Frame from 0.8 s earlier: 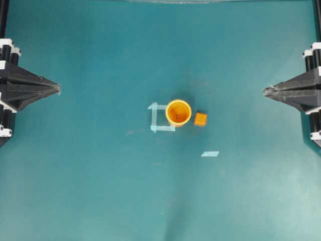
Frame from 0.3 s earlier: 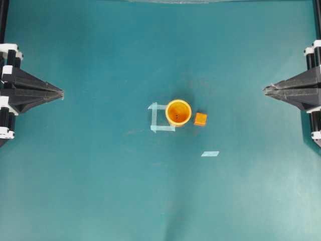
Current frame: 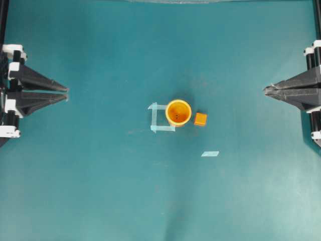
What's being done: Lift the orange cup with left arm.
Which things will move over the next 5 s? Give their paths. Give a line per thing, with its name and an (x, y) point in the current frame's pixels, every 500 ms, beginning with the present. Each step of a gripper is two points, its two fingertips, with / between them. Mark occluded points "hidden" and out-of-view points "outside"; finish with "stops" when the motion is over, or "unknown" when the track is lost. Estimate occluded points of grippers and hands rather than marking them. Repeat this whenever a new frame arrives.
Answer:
orange cup: (178, 113) (178, 113) (178, 113) (178, 113) (178, 113) (178, 113) (179, 113) (180, 114) (180, 115) (183, 112) (185, 109)
robot's left gripper: (67, 86)/(66, 99) (90, 78)/(89, 113) (123, 81)/(123, 118) (140, 93)/(142, 126) (156, 98)/(158, 129) (169, 103)/(171, 134) (177, 103)/(179, 134) (182, 103)/(184, 133) (182, 106)/(184, 131) (183, 102)/(185, 128) (187, 99)/(188, 126)

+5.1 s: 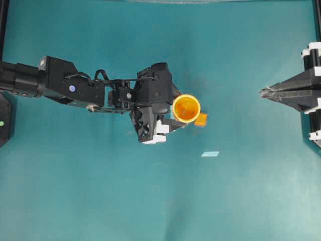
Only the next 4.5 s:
orange cup: (186, 108) (184, 107) (181, 104) (180, 102) stops
robot's left gripper: (187, 98)/(188, 126) (185, 96)/(186, 124) (182, 92)/(183, 121) stops

